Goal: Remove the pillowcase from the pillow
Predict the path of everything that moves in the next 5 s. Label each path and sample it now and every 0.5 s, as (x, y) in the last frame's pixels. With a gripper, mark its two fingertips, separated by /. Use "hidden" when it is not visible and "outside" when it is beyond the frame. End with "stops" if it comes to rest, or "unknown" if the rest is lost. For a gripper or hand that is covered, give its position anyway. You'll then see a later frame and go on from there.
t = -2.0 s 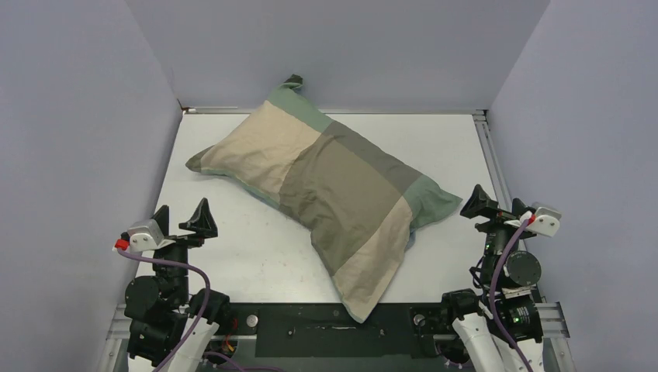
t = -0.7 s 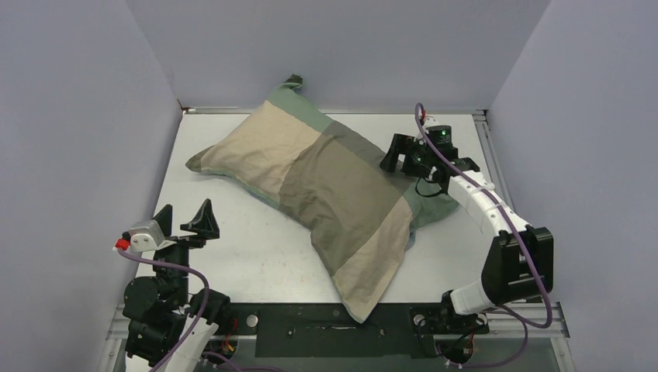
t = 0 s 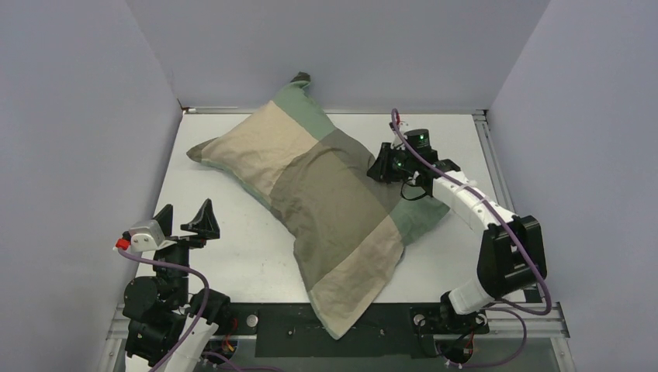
patchwork and blue pillowcase: (321, 197) (319, 210) (319, 213) (318, 213) (317, 213) (320, 212) (370, 181) (401, 162) (354, 189) (339, 202) (326, 220)
robot's left gripper: (170, 203)/(208, 198) (172, 202)/(209, 198) (175, 201)/(212, 198) (177, 200)/(214, 198) (178, 200)/(215, 198) (176, 201)/(213, 197) (175, 201)/(212, 199) (175, 202)/(212, 198) (174, 202)/(211, 198) (174, 202)/(211, 199) (186, 197)/(223, 195)
robot's right gripper: (367, 174)/(371, 174) (357, 208)/(367, 208) (365, 165)/(387, 165) (349, 159)/(365, 165) (337, 167)/(340, 170) (344, 161)/(346, 162) (379, 112)/(381, 112) (367, 111)/(370, 110) (310, 157)/(313, 156) (276, 186)/(292, 175) (304, 192)/(328, 175)

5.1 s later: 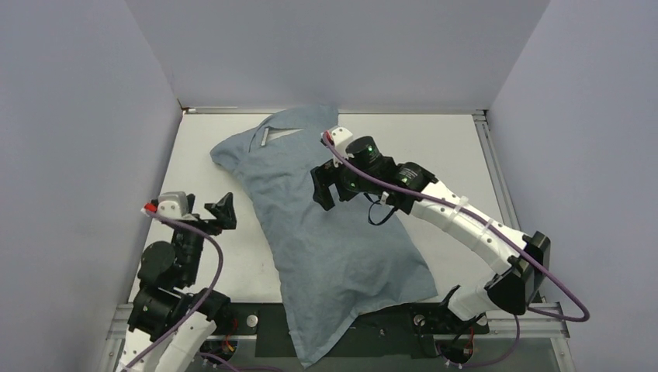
patchwork and blue pillowcase: (324, 224) (324, 224) (324, 224) (324, 220) (332, 204) (358, 206) (367, 207) stops
white pillow: (322, 216) (322, 216) (322, 216) hidden (330, 200) (358, 203) (364, 203) stops
robot's left gripper: (195, 193)/(231, 191) (239, 156)/(271, 155) (256, 114)/(285, 114) (268, 144)/(290, 143) (284, 169)/(303, 167) (318, 215)/(337, 221) (288, 210)/(315, 213) (298, 196)/(326, 201) (299, 186)/(330, 194) (288, 199)/(318, 204) (281, 212)/(284, 212)
robot's right gripper: (314, 198)/(338, 181) (350, 236)/(375, 220) (356, 251)/(381, 237) (351, 249)/(377, 238) (373, 200)/(401, 199) (392, 165)/(423, 167) (366, 177)/(396, 169) (351, 193)/(381, 183) (352, 197)/(382, 188) (353, 200)/(383, 193) (360, 195)/(390, 192)

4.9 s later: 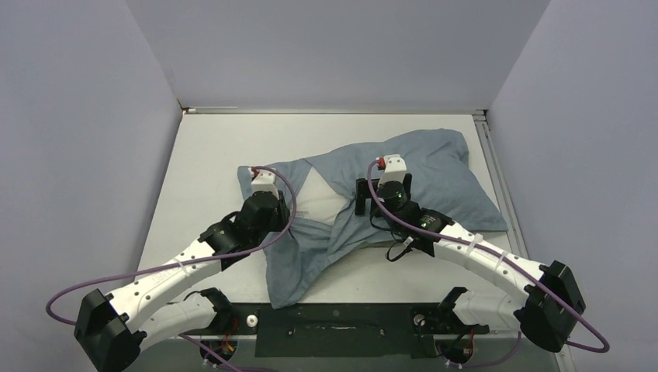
patchwork and blue pillowcase: (368, 208) (367, 209) (367, 209) (367, 209) (367, 209) (368, 207) (373, 196) (376, 191) stops
white pillow: (364, 203) (364, 203) (364, 203) (364, 203) (364, 203) (366, 202) (371, 192) stops
robot's left gripper: (282, 210)/(287, 210) (280, 223)/(281, 223) (286, 225)/(287, 225) (289, 226)/(290, 226) (289, 227)/(290, 227) (291, 229)/(292, 228) (299, 231)/(300, 231) (308, 234)/(309, 234) (311, 238)/(312, 238) stops
robot's right gripper: (358, 196)/(388, 193) (361, 195)/(391, 193) (335, 206)/(364, 194) (300, 225)/(327, 206) (308, 223)/(335, 206) (319, 211)/(322, 209) (334, 189)/(338, 188) (341, 187)/(345, 186) (322, 203)/(341, 195) (326, 216)/(345, 209) (319, 226)/(350, 218)

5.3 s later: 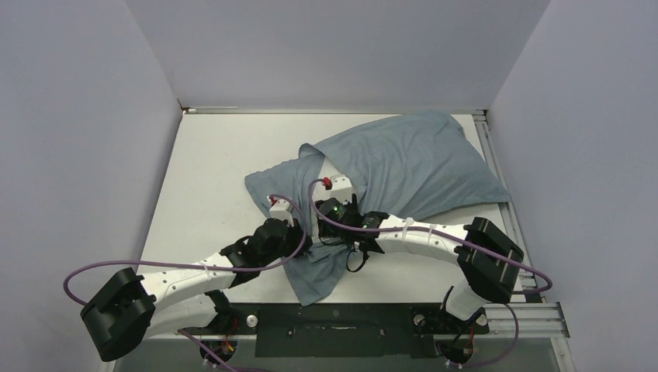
patchwork and blue pillowcase: (376, 191) (372, 187) (364, 180) (359, 177) (359, 181) (359, 185) (359, 186) (359, 186) (359, 186) (360, 184) (356, 177)
white pillow: (374, 189) (371, 185) (365, 177) (361, 172) (361, 175) (361, 179) (361, 182) (361, 182) (361, 182) (362, 179) (358, 173)
robot's right gripper: (323, 222)/(341, 218) (319, 212)/(323, 211) (320, 199)/(324, 198) (331, 172)/(335, 173) (370, 115)/(372, 116) (323, 189)/(345, 183) (325, 242)/(351, 234) (319, 241)/(347, 235) (316, 236)/(345, 231) (323, 231)/(327, 231) (313, 212)/(316, 212)

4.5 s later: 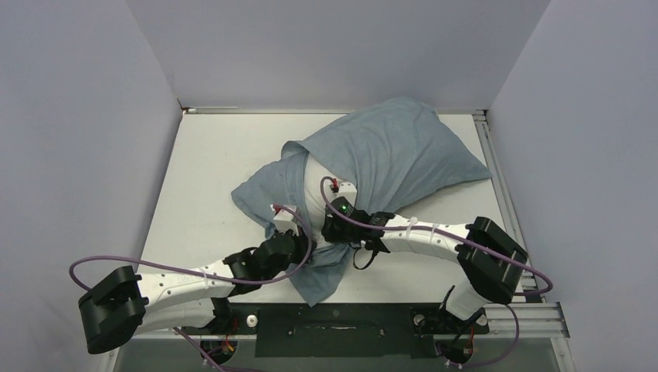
patchwork and blue pillowcase: (360, 184) (356, 178) (352, 174) (351, 170) (352, 174) (353, 176) (353, 176) (354, 176) (356, 176) (364, 176) (373, 180)
white pillow: (362, 180) (358, 173) (355, 167) (355, 162) (356, 169) (356, 172) (356, 172) (358, 172) (360, 172) (364, 173) (367, 176)
robot's left gripper: (315, 243)/(316, 243) (315, 234)/(316, 234) (315, 229)/(316, 229) (309, 221)/(310, 220) (297, 223)/(298, 223) (280, 222)/(299, 220) (258, 196)/(280, 189) (263, 193)/(285, 186) (276, 189)/(300, 186) (286, 185)/(296, 184) (273, 197)/(274, 197)
robot's right gripper: (324, 232)/(328, 231) (313, 213)/(316, 213) (312, 188)/(314, 188) (316, 179)/(318, 179) (357, 192)/(358, 191) (345, 227)/(359, 218) (297, 207)/(321, 185) (317, 201)/(319, 199) (320, 204)/(323, 202) (326, 204)/(329, 202) (363, 201)/(367, 200)

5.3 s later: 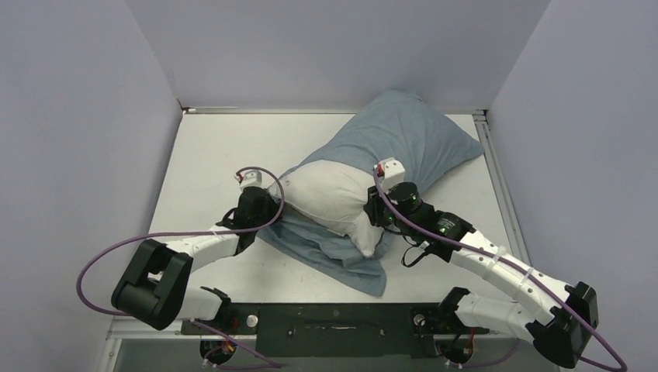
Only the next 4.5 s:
patchwork and blue pillowcase: (375, 183) (374, 184) (375, 184) (376, 183) (379, 183) (387, 178) (388, 175) (384, 175) (378, 171) (372, 166)
white pillow: (368, 180) (365, 185) (366, 184) (368, 181) (370, 177) (365, 183) (359, 200) (355, 202) (350, 197) (345, 190)
robot's left gripper: (279, 208)/(280, 208) (285, 208)/(285, 208) (286, 210)/(287, 209) (287, 208)/(288, 208) (309, 193)/(310, 193) (326, 158)/(329, 157) (259, 180)/(280, 164) (252, 194)/(280, 185) (305, 221)/(335, 233) (315, 218)/(345, 233)
robot's right gripper: (365, 207)/(372, 204) (298, 216)/(320, 189) (301, 221)/(319, 196) (323, 196)/(326, 193) (331, 169)/(335, 165) (321, 168)/(324, 165) (308, 191)/(326, 177) (369, 183)/(400, 178) (352, 191)/(379, 186) (359, 191)/(386, 186)

